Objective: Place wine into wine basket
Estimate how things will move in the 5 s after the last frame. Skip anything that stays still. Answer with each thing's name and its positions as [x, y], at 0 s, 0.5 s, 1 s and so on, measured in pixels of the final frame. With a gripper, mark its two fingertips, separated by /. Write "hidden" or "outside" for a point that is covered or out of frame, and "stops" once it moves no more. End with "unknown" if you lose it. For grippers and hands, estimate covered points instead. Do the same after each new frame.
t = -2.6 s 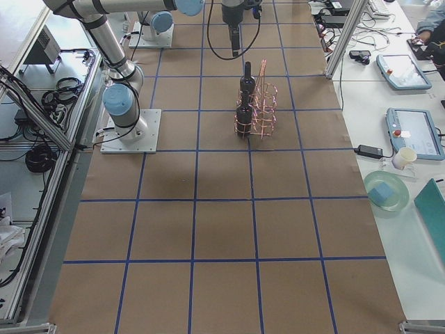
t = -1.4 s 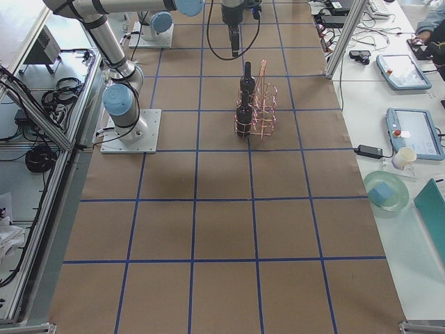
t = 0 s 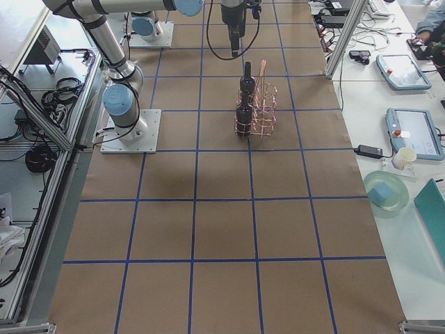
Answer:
dark wine bottle: [240, 20] [226, 29] [218, 33] [216, 35] stops
robot's left gripper: outside [227, 7]/[227, 10] [219, 13]/[219, 16] [218, 16]/[218, 19] [218, 13]/[217, 19] outside/[226, 6] outside outside outside outside outside
robot's right gripper: [233, 43]/[235, 58] [233, 43]/[235, 58] [233, 43]/[235, 58] [233, 43]/[235, 58] [233, 43]/[234, 58] [233, 43]/[234, 58] [232, 34]/[233, 49] [228, 19]/[227, 32] [226, 8]/[223, 19] [221, 5]/[217, 16] [218, 6]/[213, 17]

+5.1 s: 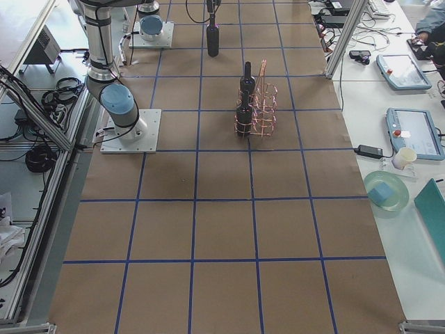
dark wine bottle: [213, 37] [213, 37] [213, 37] [213, 37] [213, 36] [216, 33] [219, 30] [220, 38] [221, 51] [234, 64] [246, 76]
robot's right gripper: [218, 6]/[213, 17] [216, 11]/[212, 22] [215, 14]/[210, 25] [214, 16]/[210, 25] [212, 19]/[210, 23] [212, 14]/[210, 18] [217, 9]/[216, 13] [222, 15]/[220, 19] [224, 29]/[223, 33] [238, 45]/[236, 50] [247, 57]/[246, 63]

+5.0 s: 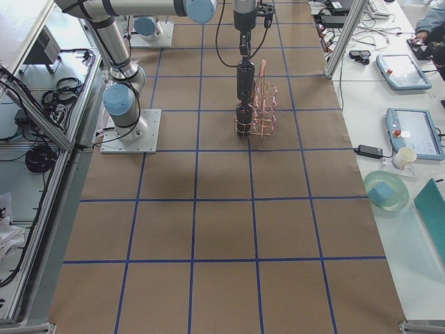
dark wine bottle: [245, 76] [248, 79] [250, 82] [250, 85] [249, 87] [249, 94] [249, 99] stops
robot's right gripper: [246, 57]/[245, 62] [252, 59]/[251, 65] [252, 62]/[251, 68] [250, 65]/[250, 71] [251, 69]/[250, 74] [252, 75]/[252, 80] [251, 83]/[251, 88] [251, 86]/[250, 91] [254, 78]/[252, 89] [250, 48]/[248, 63] [242, 34]/[240, 48]

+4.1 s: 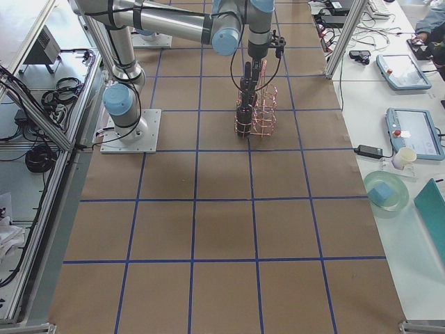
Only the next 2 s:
robot's right gripper: [255, 72]/[253, 85] [247, 42]/[245, 56] [242, 34]/[241, 48] stops

